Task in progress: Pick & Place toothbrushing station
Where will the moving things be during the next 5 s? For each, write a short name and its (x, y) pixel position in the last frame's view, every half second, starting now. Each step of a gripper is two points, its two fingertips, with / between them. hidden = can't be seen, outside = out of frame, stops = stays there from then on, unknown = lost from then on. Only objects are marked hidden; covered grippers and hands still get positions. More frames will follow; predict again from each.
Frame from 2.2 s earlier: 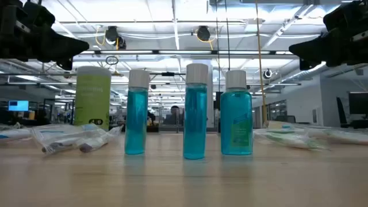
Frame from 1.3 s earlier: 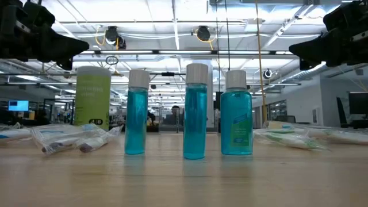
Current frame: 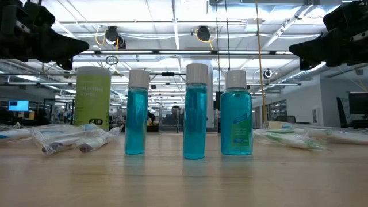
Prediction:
robot's right gripper: (289, 67)/(289, 67) (289, 67)/(289, 67) (289, 67)/(289, 67) (289, 67)/(289, 67) (288, 48)/(288, 48) (290, 34)/(290, 34) (275, 44)/(271, 51) (294, 93)/(293, 93) (296, 121)/(297, 119) (296, 128)/(297, 126) (296, 127)/(297, 126)

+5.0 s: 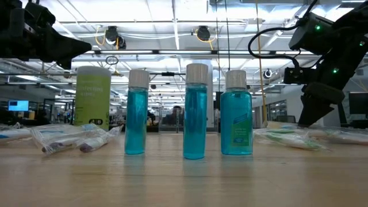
wrapped blue toothbrush: (323, 133) (316, 125) (291, 103) (255, 78) (233, 74) (220, 75) (205, 78) (205, 91) (207, 100) (208, 103) (209, 106)
robot's right gripper: (296, 127)/(297, 126) (287, 122)/(287, 122) (261, 84)/(261, 84) (237, 59)/(237, 59) (226, 53)/(226, 53) (213, 51)/(213, 51) (204, 57)/(204, 57) (202, 71)/(202, 71) (202, 83)/(202, 83) (199, 85)/(199, 85) (199, 90)/(199, 90)

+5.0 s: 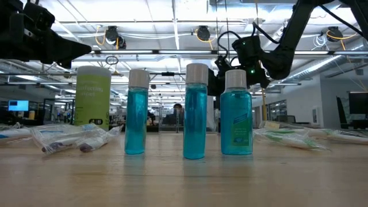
wrapped orange toothbrush: (317, 133) (317, 133) (317, 133) (317, 133) (317, 133) (317, 133) (317, 133) (317, 133) (318, 134) (317, 133) (309, 130)
robot's right gripper: (199, 90)/(199, 90) (203, 90)/(203, 90) (200, 82)/(200, 82) (198, 89)/(198, 89) (196, 89)/(200, 91) (195, 71)/(201, 71) (242, 69)/(244, 72) (304, 96)/(302, 99) (331, 124)/(326, 125) (335, 139)/(331, 139) (317, 134)/(317, 134)

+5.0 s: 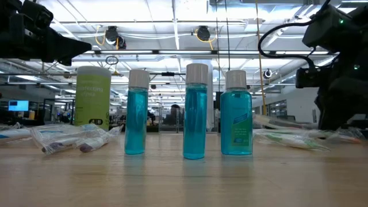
wrapped orange toothbrush: (309, 130) (282, 99) (248, 66) (243, 64) (228, 57) (220, 74) (212, 91) (208, 103) (208, 106) stops
robot's right gripper: (317, 134)/(317, 134) (281, 101)/(281, 101) (248, 74)/(249, 75) (242, 75)/(243, 75) (226, 71)/(228, 72) (208, 75)/(209, 76) (200, 91)/(201, 92) (204, 101)/(205, 101) (204, 104)/(205, 105) (205, 106)/(207, 107) (204, 107)/(208, 108)

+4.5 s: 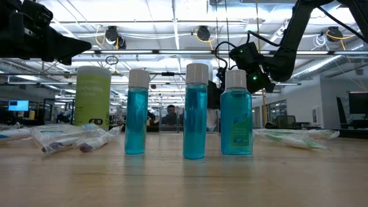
robot's right gripper: (205, 106)/(207, 107) (204, 107)/(208, 108) (202, 102)/(208, 104) (199, 86)/(204, 87) (196, 77)/(201, 79) (186, 87)/(190, 88) (189, 81)/(192, 82) (214, 87)/(217, 88) (260, 104)/(259, 105) (261, 125)/(261, 123) (264, 139)/(263, 138)

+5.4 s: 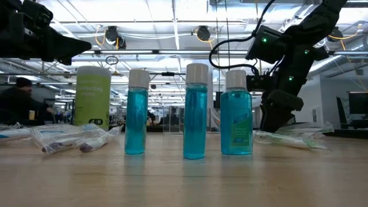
wrapped white toothbrush: (294, 131) (287, 128) (280, 126) (269, 118) (241, 88) (213, 58) (204, 73) (203, 90) (208, 101) (210, 106) (210, 107)
robot's right gripper: (262, 137)/(261, 134) (260, 135)/(260, 133) (259, 134)/(259, 134) (246, 112)/(246, 112) (223, 76)/(223, 76) (205, 52)/(205, 52) (200, 56)/(200, 56) (194, 78)/(194, 78) (196, 90)/(196, 90) (199, 97)/(199, 97) (200, 99)/(200, 99)

